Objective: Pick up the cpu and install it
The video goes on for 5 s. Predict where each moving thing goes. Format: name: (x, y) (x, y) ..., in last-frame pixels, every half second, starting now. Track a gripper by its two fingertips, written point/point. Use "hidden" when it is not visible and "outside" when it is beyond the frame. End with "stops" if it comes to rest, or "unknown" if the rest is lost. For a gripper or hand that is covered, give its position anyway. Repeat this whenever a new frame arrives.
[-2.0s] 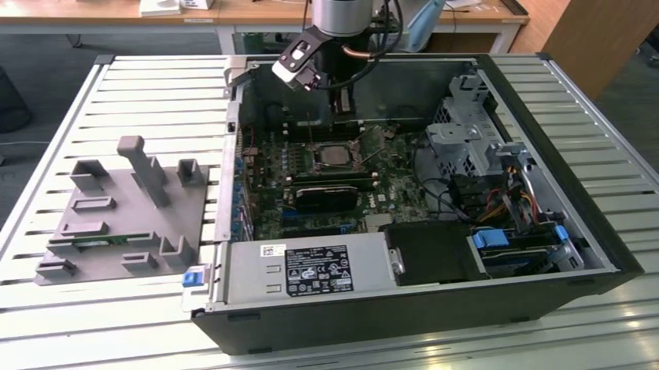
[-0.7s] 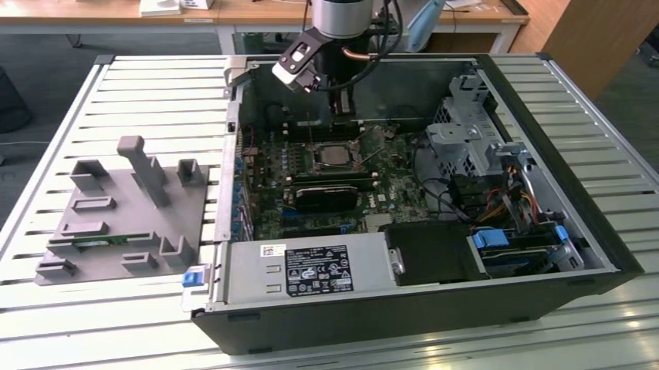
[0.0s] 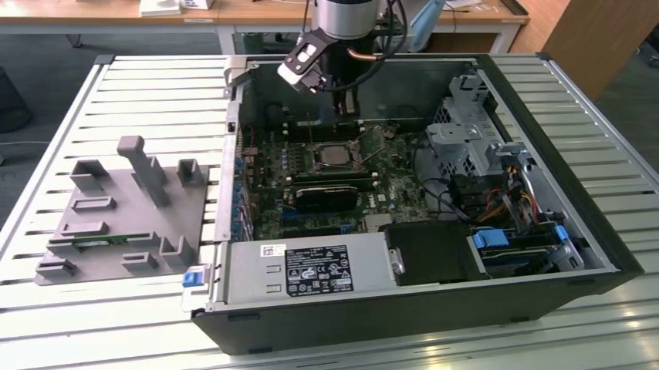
gripper: (341, 137)/(341, 137) (344, 137)/(344, 137) (345, 139)/(345, 139) (348, 139)/(348, 139) (353, 139)/(353, 139) (356, 138)/(356, 138) (359, 137)/(359, 137) (366, 137)/(366, 137) stops

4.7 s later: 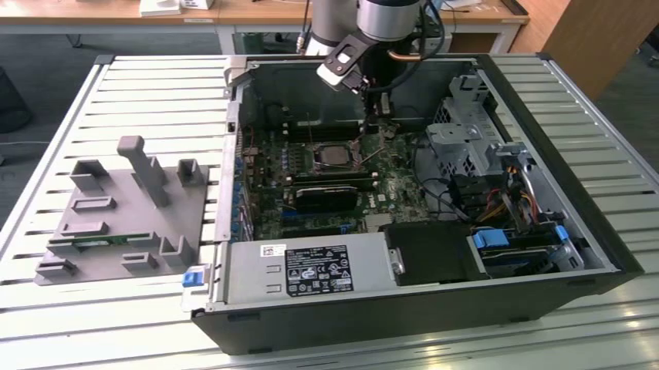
gripper: (370, 137)/(370, 137) (372, 137)/(371, 137) (374, 137)/(374, 137) (382, 137)/(382, 137) (385, 137)/(385, 136) (389, 136)/(389, 136) (393, 137)/(393, 136) (393, 140)/(393, 139) (393, 142)/(393, 142) (389, 142)/(389, 142) (383, 142)/(383, 142)

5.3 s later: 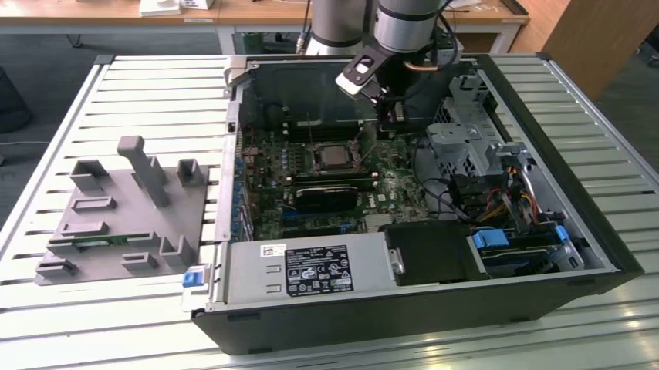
metal CPU socket lever: (368, 154) (366, 153) (364, 153) (363, 152) (361, 151) (360, 151) (359, 151) (357, 151) (356, 151) (354, 151) (350, 152)
gripper: (381, 142)/(381, 142) (377, 142)/(377, 142) (374, 143)/(374, 142) (369, 143)/(369, 143) (366, 143)/(366, 143) (362, 144)/(362, 143) (358, 144)/(357, 144) (357, 145)/(357, 145) (356, 147)/(356, 146) (354, 147)/(354, 147) (347, 149)/(347, 149)

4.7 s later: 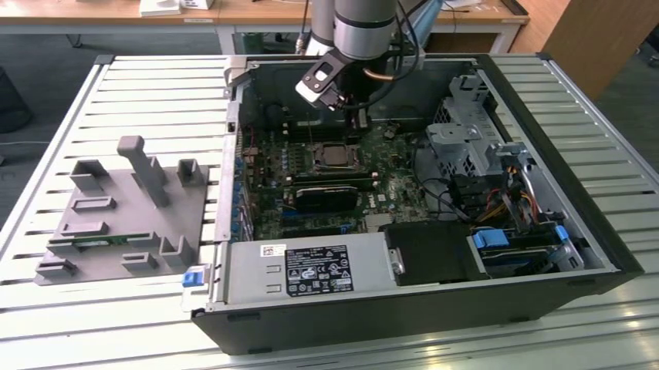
metal CPU socket lever: (348, 133) (345, 133) (344, 134) (343, 134) (342, 135) (340, 135) (339, 136) (337, 138) stops
metal CPU socket lever: (352, 151) (349, 153) (348, 153) (347, 153) (346, 155) (344, 156) (342, 158) (341, 160) stops
gripper: (351, 148)/(351, 148) (345, 150)/(345, 149) (344, 150)/(344, 150) (343, 150)/(343, 150) (342, 151)/(342, 151) (341, 153)/(341, 152) (336, 154)/(336, 154) (332, 156)/(332, 156) stops

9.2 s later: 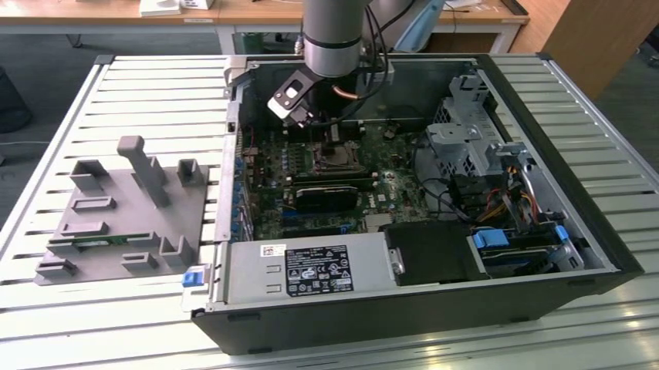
gripper: (328, 159)/(328, 159) (330, 159)/(330, 158) (334, 158)/(334, 158) (337, 158)/(337, 158) (339, 158)/(339, 158) (339, 158)/(339, 158) (339, 158)/(339, 158) (339, 157)/(339, 157) (339, 155)/(339, 155) (339, 151)/(339, 151) (340, 148)/(340, 148)

